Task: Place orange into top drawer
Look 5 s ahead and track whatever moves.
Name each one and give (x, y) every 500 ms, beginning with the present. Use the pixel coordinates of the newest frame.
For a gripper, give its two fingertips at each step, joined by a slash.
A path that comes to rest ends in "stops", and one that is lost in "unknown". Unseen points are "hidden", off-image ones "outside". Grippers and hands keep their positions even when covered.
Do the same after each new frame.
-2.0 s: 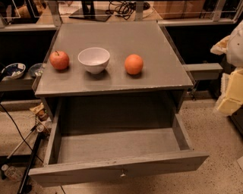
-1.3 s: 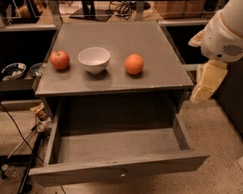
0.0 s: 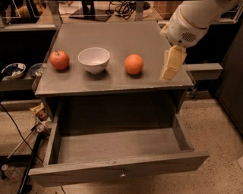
robot gripper with yellow fingers: (164, 80)/(161, 33) (155, 76)/(151, 33) (151, 75)/(148, 33) (148, 71)/(145, 32) (143, 70)/(140, 34) (137, 71)/(133, 35) (133, 74)/(130, 41) (132, 76)/(129, 43) (132, 78)/(129, 46) (133, 80)/(131, 49) (133, 79)/(131, 53)

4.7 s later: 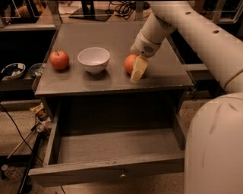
orange: (134, 64) (134, 65) (133, 66) (134, 66) (137, 63) (138, 62) (137, 64) (141, 75) (145, 85) (140, 93) (136, 101)
robot gripper with yellow fingers: (134, 81)/(131, 50) (132, 78)/(131, 54) (131, 75)/(130, 58) (132, 76)/(131, 58) (135, 74)/(134, 55) (134, 74)/(134, 55) (133, 77)/(133, 57) (136, 88)/(137, 67) (140, 100)/(141, 78) (135, 108)/(136, 86) (131, 114)/(133, 93)

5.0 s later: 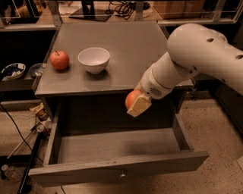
orange: (136, 101) (136, 103) (132, 113) (129, 121) (128, 125) (127, 129) (126, 131) (125, 135) (123, 138) stops
robot gripper with yellow fingers: (131, 114)/(133, 93) (131, 117)/(132, 96) (127, 125)/(129, 105) (124, 133)/(126, 113) (122, 136)/(125, 117) (121, 139)/(124, 121) (120, 142)/(123, 124) (119, 145)/(123, 127) (117, 147)/(121, 130) stops

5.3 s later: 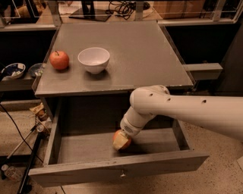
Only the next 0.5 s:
robot gripper with yellow fingers: (116, 149)/(120, 131) (113, 152)/(118, 126)

